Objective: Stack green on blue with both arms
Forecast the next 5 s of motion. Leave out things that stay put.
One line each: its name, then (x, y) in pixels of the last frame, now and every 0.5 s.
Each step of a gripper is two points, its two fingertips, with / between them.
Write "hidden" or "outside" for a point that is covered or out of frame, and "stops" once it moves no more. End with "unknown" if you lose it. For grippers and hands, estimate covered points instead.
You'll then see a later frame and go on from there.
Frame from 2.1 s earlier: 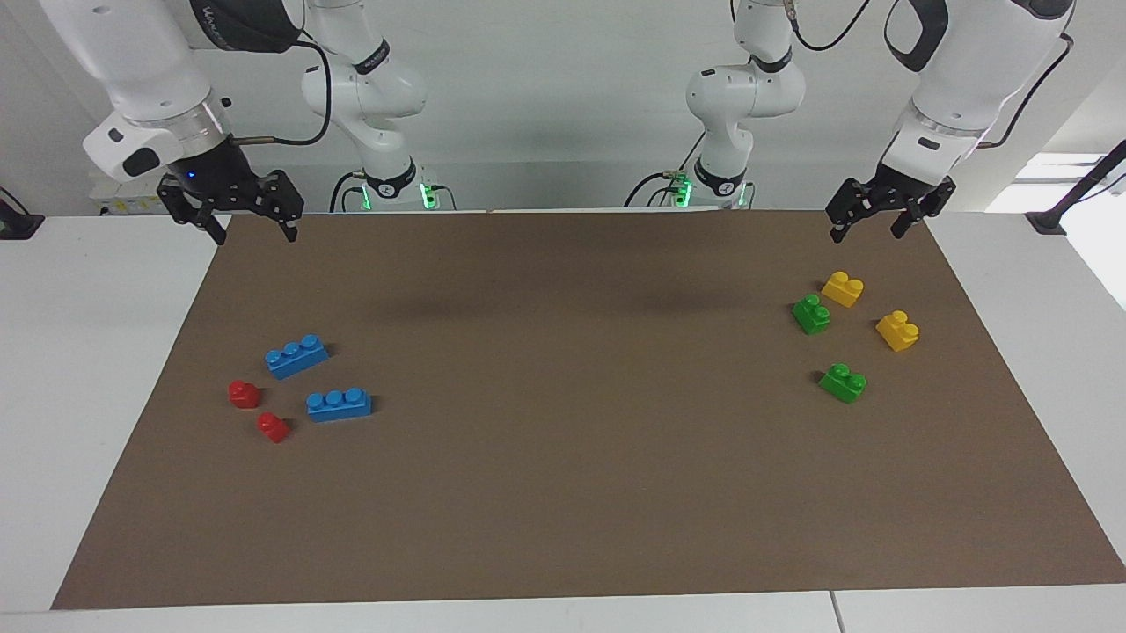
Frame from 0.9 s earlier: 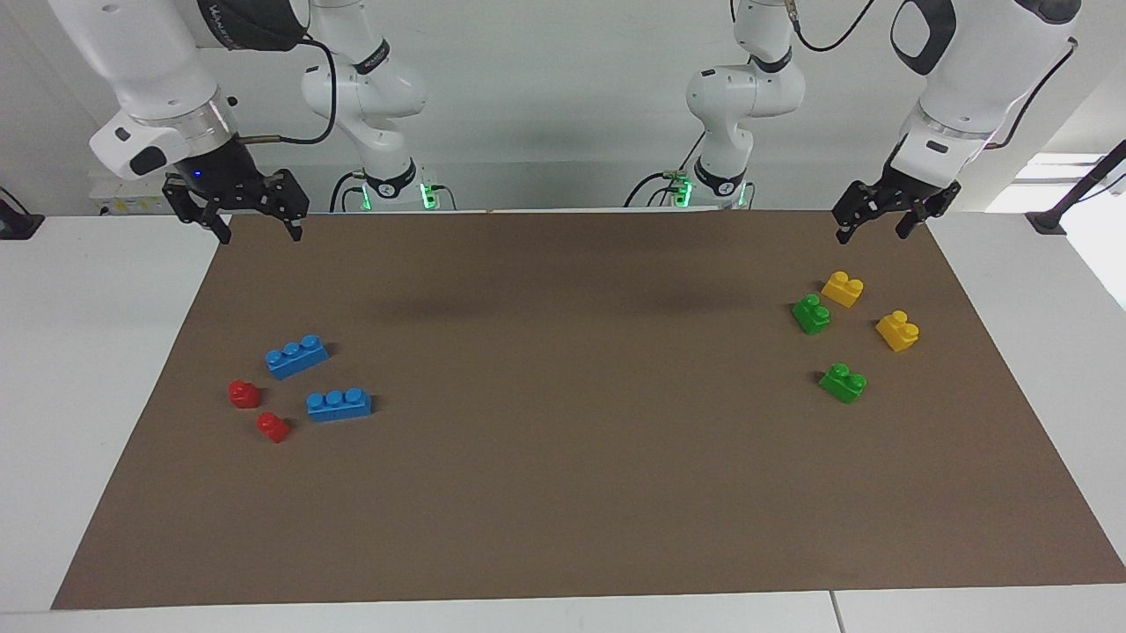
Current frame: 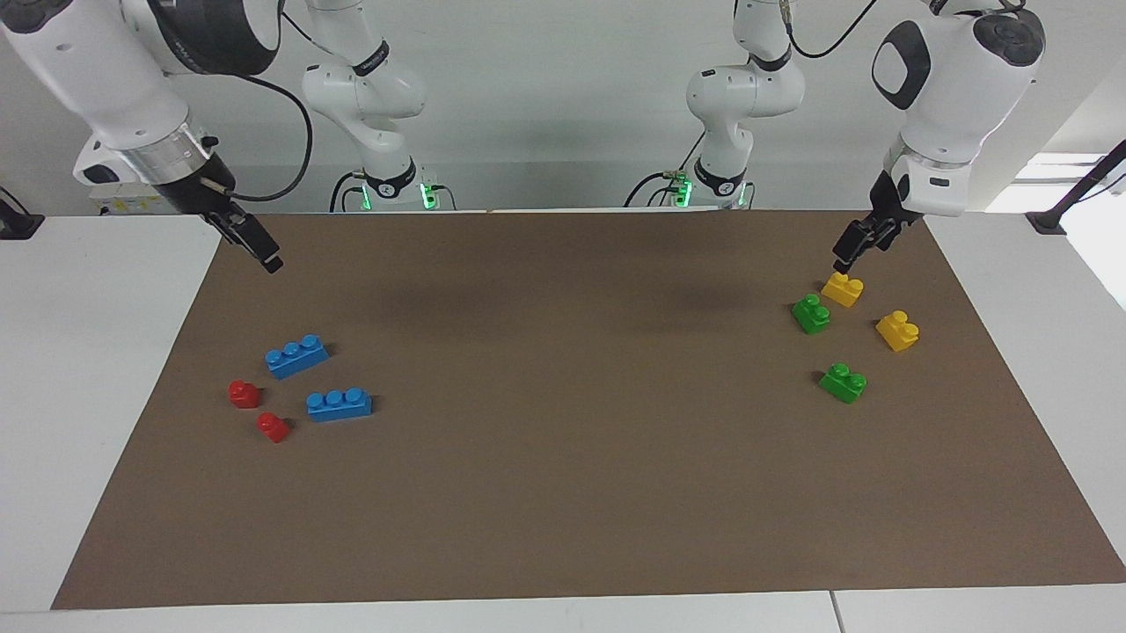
robot's left gripper: (844, 278)/(877, 253) (852, 305)/(876, 276) (857, 342)/(874, 311) (856, 367)/(870, 335) (854, 388)/(864, 354) (848, 399)/(857, 364) (845, 401)/(855, 366) (849, 407)/(858, 372) (849, 406)/(857, 376) (849, 400)/(853, 385) (850, 400)/(854, 387)
robot's right gripper: (245, 255)/(273, 286) (278, 307)/(285, 346) (291, 345)/(289, 388) (299, 354)/(297, 401) (309, 367)/(309, 412) (315, 375)/(315, 419) (312, 378)/(312, 420) (316, 383)/(314, 426) (320, 390)/(317, 432) (329, 406)/(328, 428) (325, 414)/(325, 429)

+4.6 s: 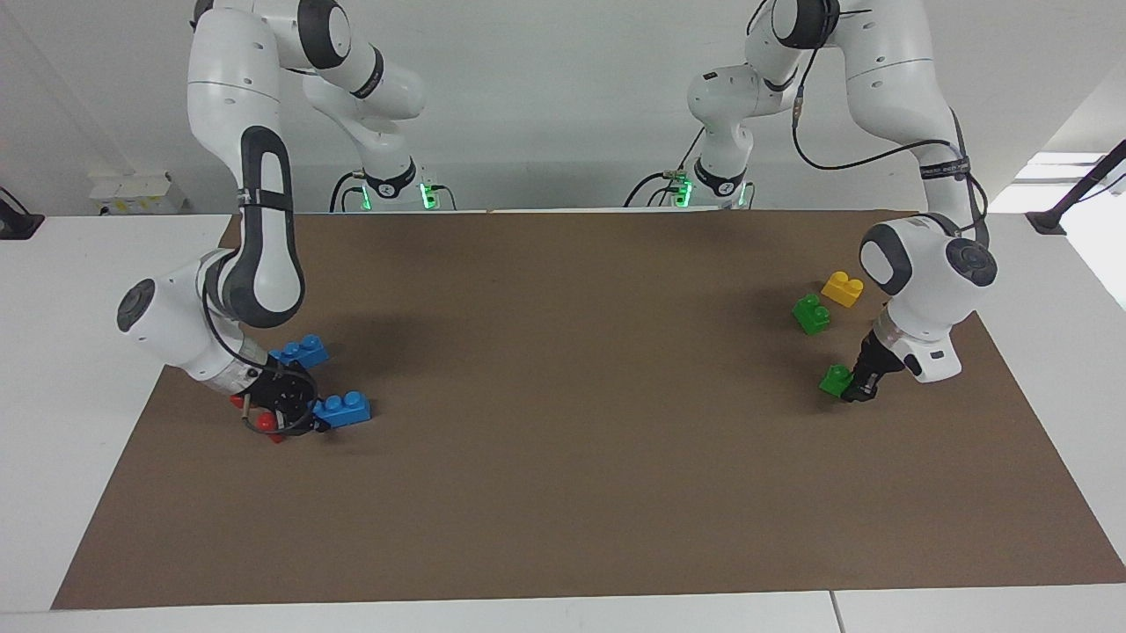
long blue brick: (340, 410) (349, 413) (368, 415) (440, 412) (508, 404) (541, 391) (559, 380) stops
green brick: (841, 382) (839, 378) (832, 370) (798, 342) (755, 326) (692, 317) (649, 316) (618, 327) (591, 346) (575, 355) (566, 358)
robot's left gripper: (849, 399)/(853, 386) (850, 400)/(854, 387) (842, 389)/(846, 376) (811, 358)/(814, 343) (768, 343)/(767, 327) (708, 333)/(704, 317) (663, 328)/(659, 313) (626, 346)/(623, 332) (599, 365)/(596, 351) (587, 369)/(584, 355) (578, 372)/(576, 357)
robot's right gripper: (328, 412)/(327, 430) (326, 414)/(325, 429) (351, 421)/(351, 436) (426, 417)/(426, 433) (497, 405)/(496, 422) (522, 395)/(521, 410) (548, 378)/(548, 393) stops

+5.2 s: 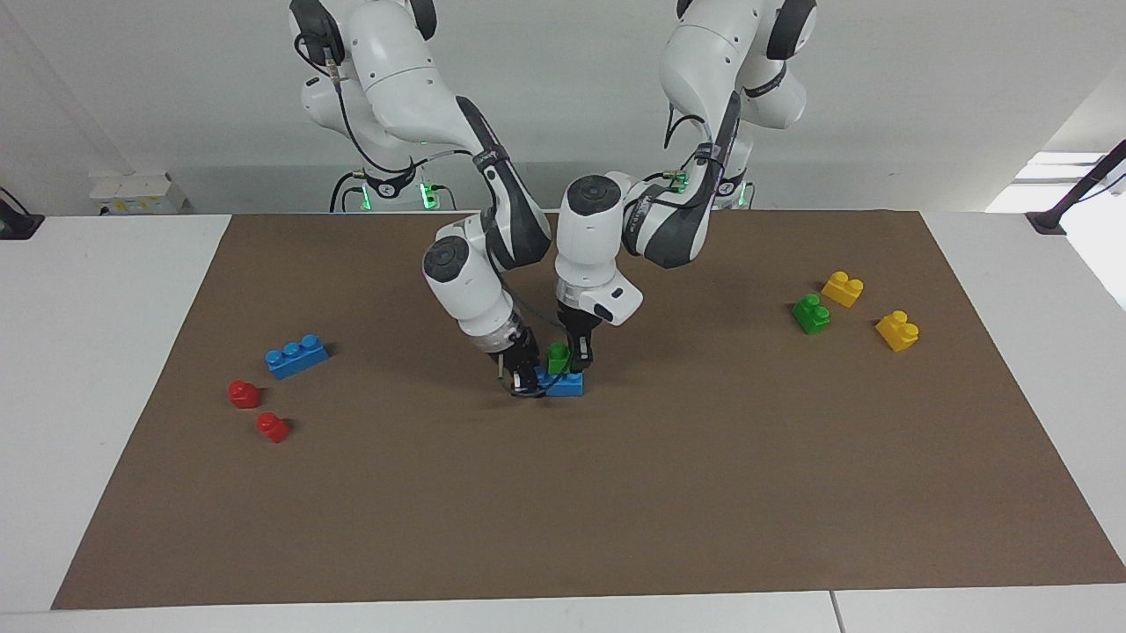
robot's left gripper: (576, 373)/(574, 358) (578, 379)/(575, 365) (576, 382)/(574, 368) (583, 394)/(580, 364) (598, 397)/(591, 360) (645, 389)/(637, 350) (680, 384)/(678, 342) (737, 377)/(739, 334) (810, 347)/(822, 307) (878, 296)/(911, 270) (883, 261)/(935, 256)
robot's right gripper: (542, 381)/(542, 396) (542, 382)/(541, 397) (542, 382)/(541, 397) (541, 383)/(540, 398) (534, 381)/(532, 406) (526, 374)/(521, 415) (460, 365)/(455, 410) (358, 347)/(385, 376) (291, 308)/(343, 319) (263, 243)/(322, 247) (247, 238)/(311, 236)

